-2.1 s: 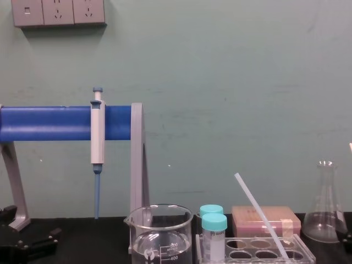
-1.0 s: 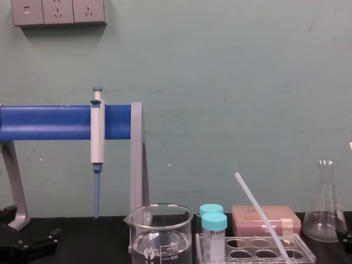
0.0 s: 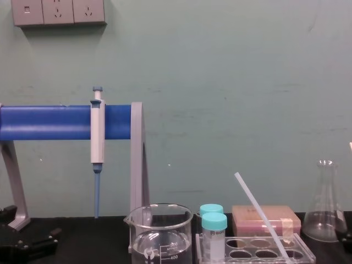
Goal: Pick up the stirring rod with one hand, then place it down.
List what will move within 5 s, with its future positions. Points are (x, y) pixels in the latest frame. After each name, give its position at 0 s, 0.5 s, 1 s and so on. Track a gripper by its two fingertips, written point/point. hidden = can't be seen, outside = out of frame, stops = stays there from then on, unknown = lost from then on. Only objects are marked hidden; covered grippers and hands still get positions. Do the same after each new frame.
right black gripper: (337, 234)/(351, 208) (298, 214)/(328, 185) (266, 198)/(297, 169) (252, 194)/(280, 169) (245, 195)/(270, 175) (238, 197)/(260, 182) (237, 198)/(258, 185) (237, 199)/(257, 187) (241, 197)/(254, 189) (247, 195)/(252, 191) (248, 192)/(252, 189)

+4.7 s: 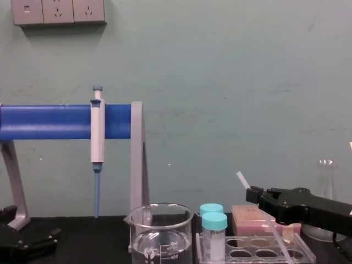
white translucent stirring rod: (273, 230) (272, 227) (277, 179) (289, 150) (306, 148) (313, 155) stops
right black gripper: (249, 194)/(252, 191) (248, 191)/(252, 188) (258, 140)/(263, 136) (274, 109)/(281, 103) (294, 106)/(302, 100) (301, 113)/(309, 107) stops

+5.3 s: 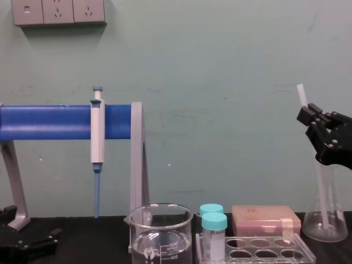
white translucent stirring rod: (313, 156) (312, 156) (312, 156) (302, 159) (291, 171) (284, 188) (279, 200) (277, 210) (276, 216) (274, 217) (273, 230)
right black gripper: (301, 114)/(310, 108) (301, 114)/(309, 108) (300, 113)/(308, 107) (292, 116)/(300, 110) (282, 127)/(290, 122) (274, 144)/(282, 139) (268, 157)/(275, 152) (264, 167)/(270, 163) (261, 173)/(269, 169) (257, 172)/(270, 167) (251, 173)/(274, 167)

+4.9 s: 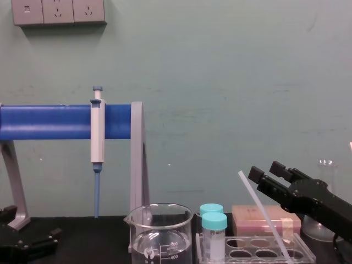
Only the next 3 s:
right black gripper: (251, 172)/(273, 167) (248, 174)/(278, 167) (262, 163)/(295, 156) (305, 169)/(331, 161) (333, 192)/(351, 182) (335, 204)/(351, 193) (335, 203)/(351, 193)

